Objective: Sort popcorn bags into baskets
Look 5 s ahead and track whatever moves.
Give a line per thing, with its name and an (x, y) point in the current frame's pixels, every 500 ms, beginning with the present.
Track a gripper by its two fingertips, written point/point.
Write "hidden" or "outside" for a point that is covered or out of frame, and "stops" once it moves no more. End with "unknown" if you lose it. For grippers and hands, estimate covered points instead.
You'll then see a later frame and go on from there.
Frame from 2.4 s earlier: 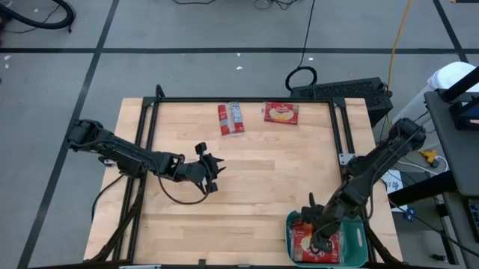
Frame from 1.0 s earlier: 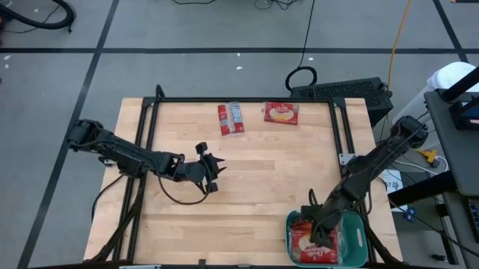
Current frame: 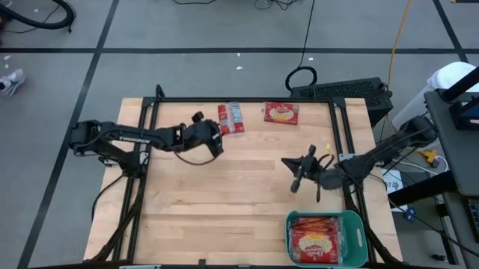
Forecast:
red popcorn bag: (231, 119) (231, 119) (231, 119) (232, 124) (234, 132) (235, 133) (236, 134) (237, 136) (237, 149) (241, 160) (247, 171)
robot's left gripper: (220, 125)/(225, 133) (222, 119)/(228, 127) (224, 125)/(230, 135) (226, 130)/(232, 142) (230, 133)/(235, 143) (233, 139)/(237, 151) (234, 141)/(238, 151) (238, 147)/(238, 148) (235, 149)/(235, 149) (236, 159)/(236, 159) (237, 167)/(237, 168)
robot's right gripper: (282, 160)/(282, 160) (277, 158)/(277, 158) (275, 157)/(275, 157) (274, 156)/(274, 156) (274, 156)/(274, 156) (274, 157)/(274, 157) (274, 157)/(274, 157) (273, 157)/(273, 157) (253, 161)/(254, 159) (244, 165)/(248, 158) (242, 171)/(242, 170)

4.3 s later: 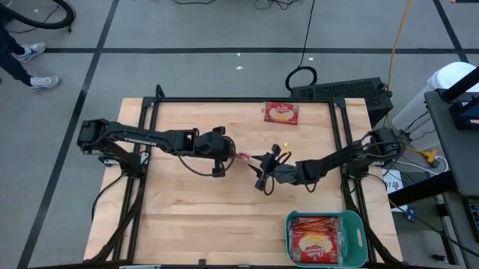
red popcorn bag: (238, 156) (244, 167) (251, 178) (257, 188) (263, 194) (262, 193) (255, 181) (249, 175) (250, 183) (250, 182) (264, 180)
robot's left gripper: (235, 154)/(235, 154) (237, 165)/(237, 165) (235, 167)/(234, 176) (230, 168)/(230, 180) (246, 193)/(242, 210) (255, 182)/(255, 194) (245, 166)/(245, 167) (241, 168)/(241, 169) (244, 173)/(244, 173) (244, 170)/(243, 171) (230, 159)/(232, 167)
robot's right gripper: (248, 163)/(251, 157) (243, 167)/(244, 164) (247, 177)/(247, 177) (262, 187)/(262, 186) (267, 194)/(267, 193) (267, 195)/(267, 194) (269, 192)/(269, 184) (273, 188)/(275, 184) (259, 184)/(260, 181) (254, 186)/(254, 185) (268, 184)/(268, 183)

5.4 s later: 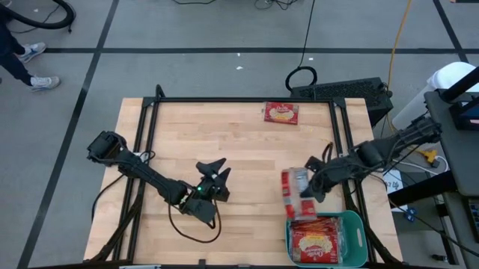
red popcorn bag: (298, 194) (297, 203) (266, 198) (251, 204) (251, 198) (257, 197) (256, 198) (256, 199) (261, 202) (291, 217) (316, 233)
robot's left gripper: (226, 159)/(230, 168) (237, 173)/(239, 181) (247, 192)/(247, 203) (248, 193)/(248, 196) (249, 185)/(249, 187) (258, 191)/(258, 194) (259, 196)/(259, 199) (260, 195)/(260, 197) (260, 196)/(260, 199) (256, 193)/(255, 206) (249, 192)/(249, 206)
robot's right gripper: (299, 196)/(299, 196) (299, 205)/(299, 205) (269, 202)/(269, 202) (252, 204)/(252, 204) (269, 187)/(271, 181) (279, 195)/(279, 184) (270, 196)/(270, 185) (270, 199)/(270, 188) (267, 199)/(267, 198) (279, 201)/(279, 201) (318, 230)/(319, 229)

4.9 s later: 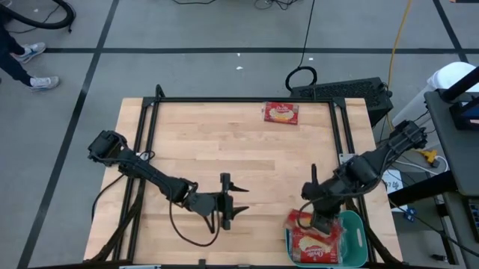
red popcorn bag: (314, 228) (320, 246) stops
robot's left gripper: (249, 191)/(249, 207) (248, 194)/(248, 206) (248, 193)/(248, 206) (248, 194)/(248, 206) (248, 193)/(248, 205) (248, 190)/(249, 202) (246, 180)/(247, 192) (244, 166)/(246, 177) (245, 162)/(247, 173) stops
robot's right gripper: (316, 224)/(316, 224) (322, 241)/(322, 241) (324, 237)/(324, 236) (323, 232)/(324, 227) (321, 224)/(322, 219) (295, 164)/(298, 161) (287, 138)/(290, 136) (266, 127)/(270, 125) (269, 126)/(273, 126) (276, 121)/(280, 121) (276, 124)/(284, 126)

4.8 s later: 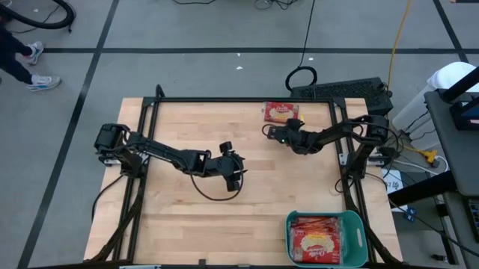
red popcorn bag: (281, 113) (280, 112) (279, 112) (277, 111) (276, 111) (276, 111) (276, 111) (276, 111) (276, 111) (275, 115) (271, 130)
robot's left gripper: (245, 159)/(247, 169) (244, 160)/(245, 170) (244, 162)/(245, 173) (244, 152)/(245, 163) (234, 144)/(237, 154) (234, 143)/(237, 153) (233, 147)/(236, 157) (234, 147)/(236, 157) stops
robot's right gripper: (276, 125)/(282, 126) (280, 120)/(289, 123) (282, 117)/(290, 120) (277, 119)/(282, 121) (269, 123)/(275, 121) (264, 119)/(270, 114) (267, 124)/(274, 115) (267, 121)/(273, 112) (267, 119)/(269, 114) (267, 117)/(267, 117) (258, 131)/(258, 131)

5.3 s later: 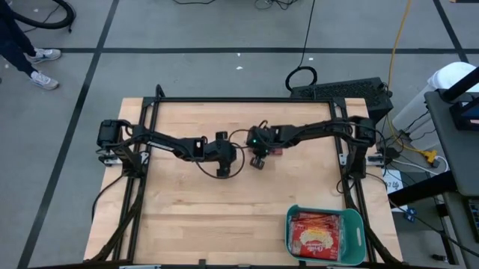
red popcorn bag: (266, 145) (263, 152) (261, 161) (258, 165) (251, 173) (245, 174) (242, 185) (242, 188) (245, 181) (244, 185) (243, 193)
robot's left gripper: (235, 148)/(235, 158) (242, 155)/(240, 166) (242, 160)/(242, 163) (242, 165)/(242, 165) (242, 165)/(242, 165) (239, 166)/(239, 166) (239, 177)/(239, 177) (240, 179)/(240, 180) (226, 152)/(228, 159) (220, 171)/(221, 180) (226, 193)/(223, 193)
robot's right gripper: (253, 150)/(253, 150) (249, 160)/(249, 160) (245, 166)/(245, 166) (255, 164)/(255, 164) (260, 170)/(261, 166) (251, 176)/(254, 171) (249, 184)/(252, 173) (249, 186)/(249, 185) (251, 184)/(251, 184) (256, 174)/(257, 173) (252, 191)/(252, 190)

